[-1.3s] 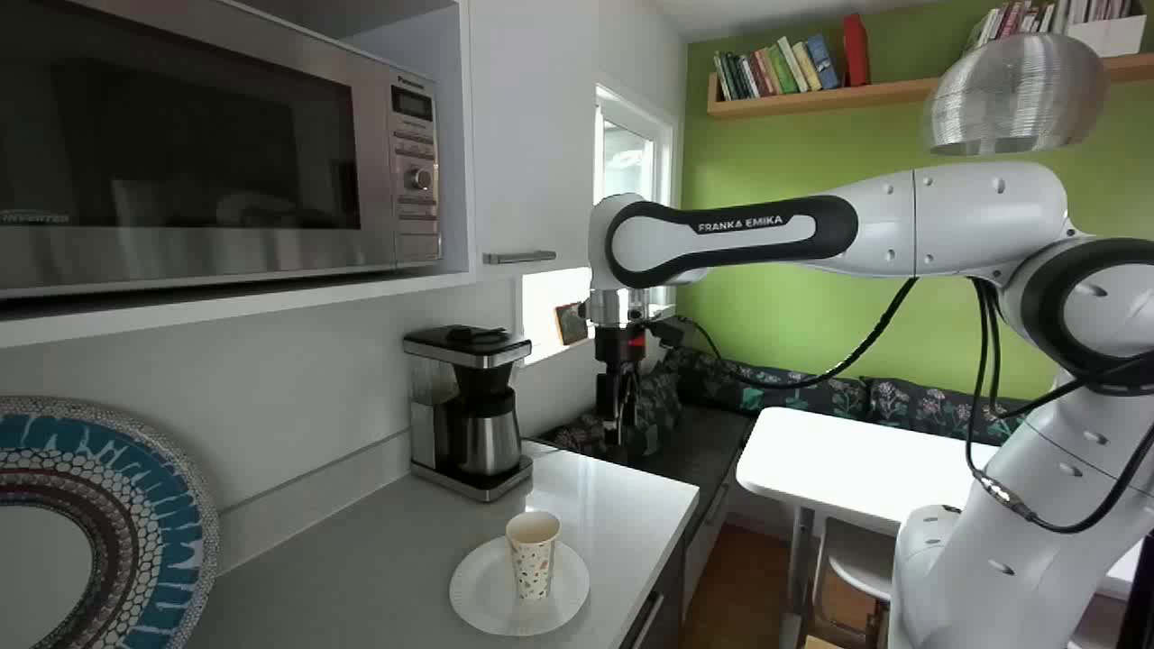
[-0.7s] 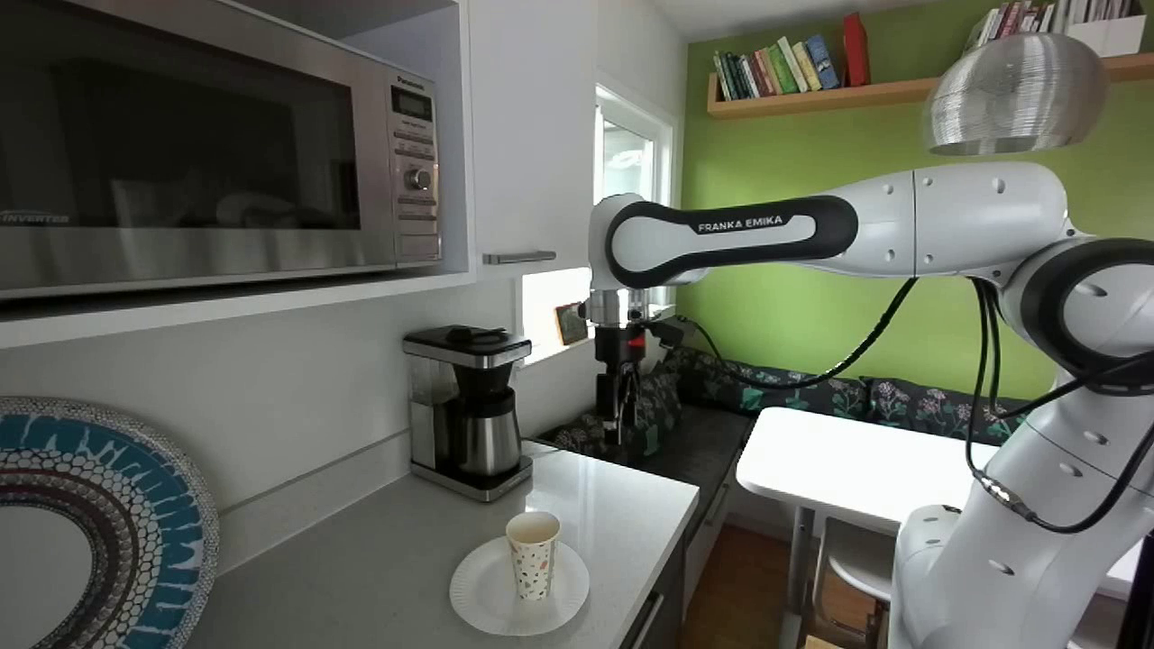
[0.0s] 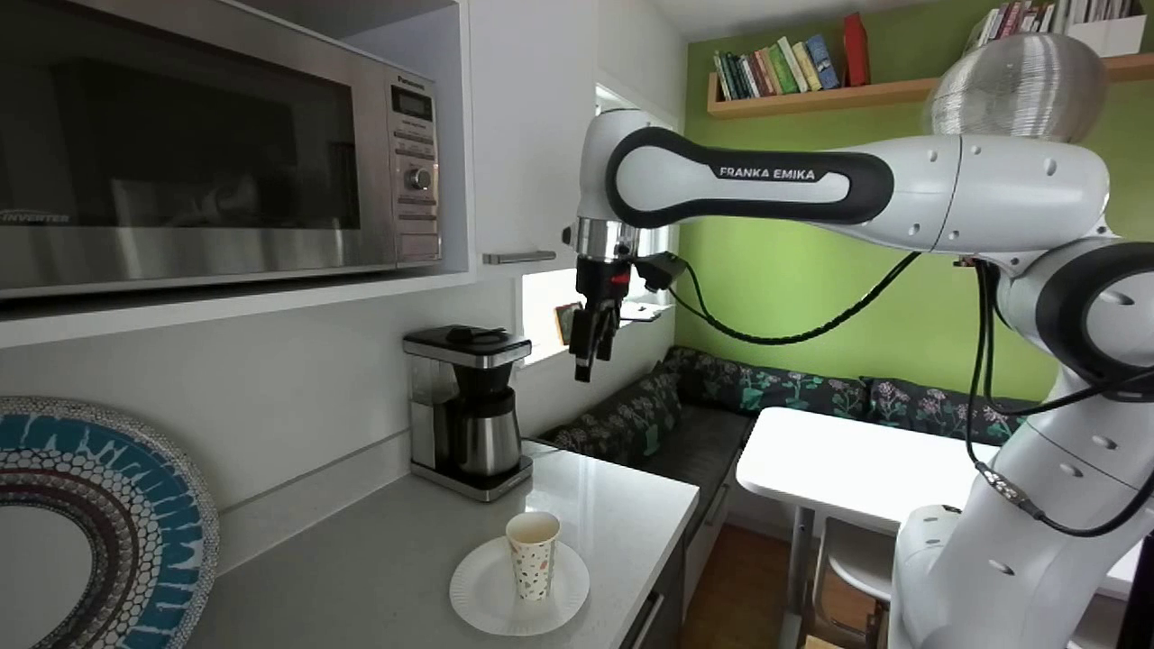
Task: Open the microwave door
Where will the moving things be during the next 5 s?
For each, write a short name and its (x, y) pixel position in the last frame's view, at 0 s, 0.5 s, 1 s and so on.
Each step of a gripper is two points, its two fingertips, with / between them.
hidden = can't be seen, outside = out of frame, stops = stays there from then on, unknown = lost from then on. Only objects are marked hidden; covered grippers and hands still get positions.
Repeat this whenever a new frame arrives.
gripper: (603, 359)/(584, 379) (566, 322)/(539, 350) (509, 298)/(474, 322) (495, 282)/(457, 303) (473, 257)/(436, 266) (446, 254)/(433, 257) (435, 250)/(434, 250) (426, 246)/(425, 246) stops

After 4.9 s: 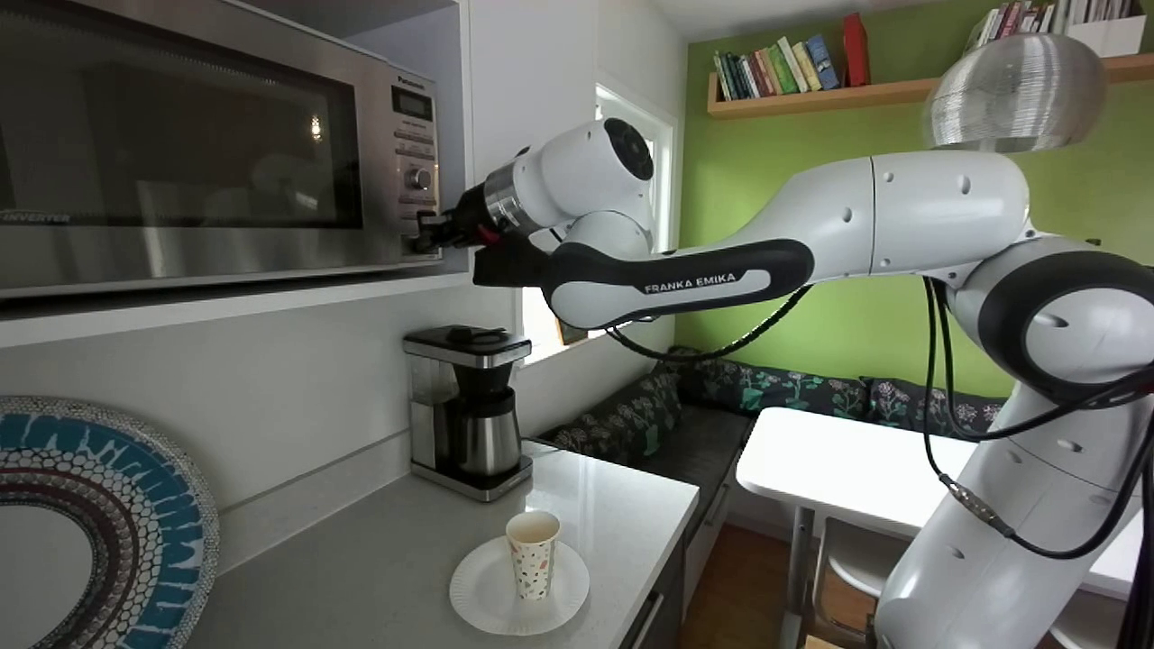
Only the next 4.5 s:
gripper: (419, 246)/(419, 246) (418, 247)/(417, 247) (418, 246)/(418, 246) (440, 248)/(431, 249) (470, 225)/(438, 227) (490, 203)/(452, 205) (522, 183)/(489, 184) (551, 148)/(519, 147) (577, 120)/(543, 119) (583, 110)/(549, 108)

